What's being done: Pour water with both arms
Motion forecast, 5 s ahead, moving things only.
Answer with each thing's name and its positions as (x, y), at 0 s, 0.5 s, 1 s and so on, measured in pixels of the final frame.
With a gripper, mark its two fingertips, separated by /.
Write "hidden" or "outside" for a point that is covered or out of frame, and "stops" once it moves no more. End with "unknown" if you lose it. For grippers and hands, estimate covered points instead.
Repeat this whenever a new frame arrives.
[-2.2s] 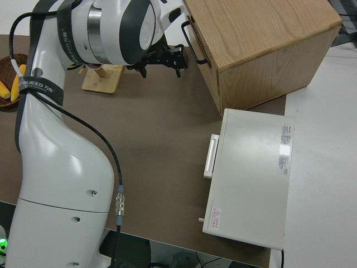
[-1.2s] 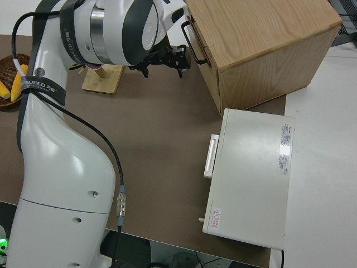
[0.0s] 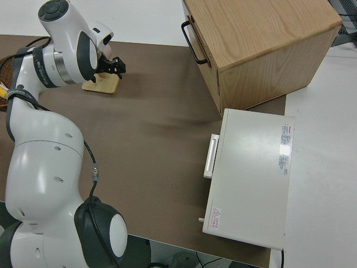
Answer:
pink mug: (98, 55) (98, 55) (98, 55) (99, 54) (102, 53) (105, 51) (113, 51) (117, 58) (99, 80) (82, 103) (66, 115)
robot's right gripper: (120, 77)/(96, 81) (115, 68)/(92, 72) (114, 54)/(94, 60) (107, 53)/(101, 55) (107, 52)/(106, 53) (110, 49)/(108, 50) (125, 45)/(124, 45) (132, 50)/(130, 51) (131, 77)/(130, 77) (99, 100)/(97, 100) (62, 121)/(61, 121)

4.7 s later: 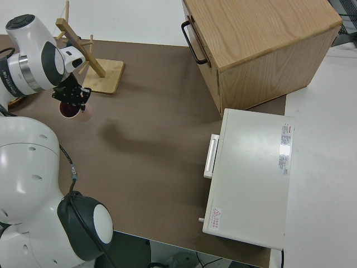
pink mug: (76, 110) (61, 117) (46, 124) stops
robot's left gripper: outside outside outside outside outside outside (7, 126)/outside (18, 135)/(8, 130) (27, 136)/(17, 131) (27, 142)/(17, 137) (27, 142)/(17, 137)
robot's right gripper: (83, 109)/(82, 109) (53, 126)/(52, 126) (49, 130)/(48, 130) (54, 128)/(43, 125) (54, 116)/(34, 109) (80, 96)/(56, 88) (131, 83)/(103, 80) (171, 82)/(140, 78) (173, 83)/(141, 79) (164, 82)/(132, 79) (163, 82)/(132, 79)

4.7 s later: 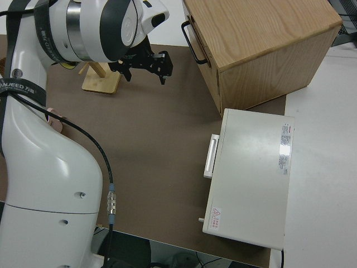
robot's left gripper: (26, 144)/(16, 139) (26, 141)/(16, 136) (23, 142)/(13, 137) (22, 142)/(12, 137) (20, 142)/(10, 137) (23, 141)/(13, 136) (22, 142)/(12, 136) (22, 142)/(12, 136) (21, 141)/(11, 135) (20, 140)/(10, 134) (22, 134)/(11, 128)

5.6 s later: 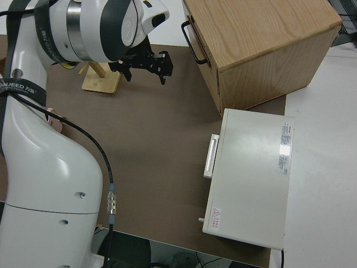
robot's left gripper: (21, 136)/(10, 132) (2, 112)/outside outside outside outside outside outside outside outside outside outside

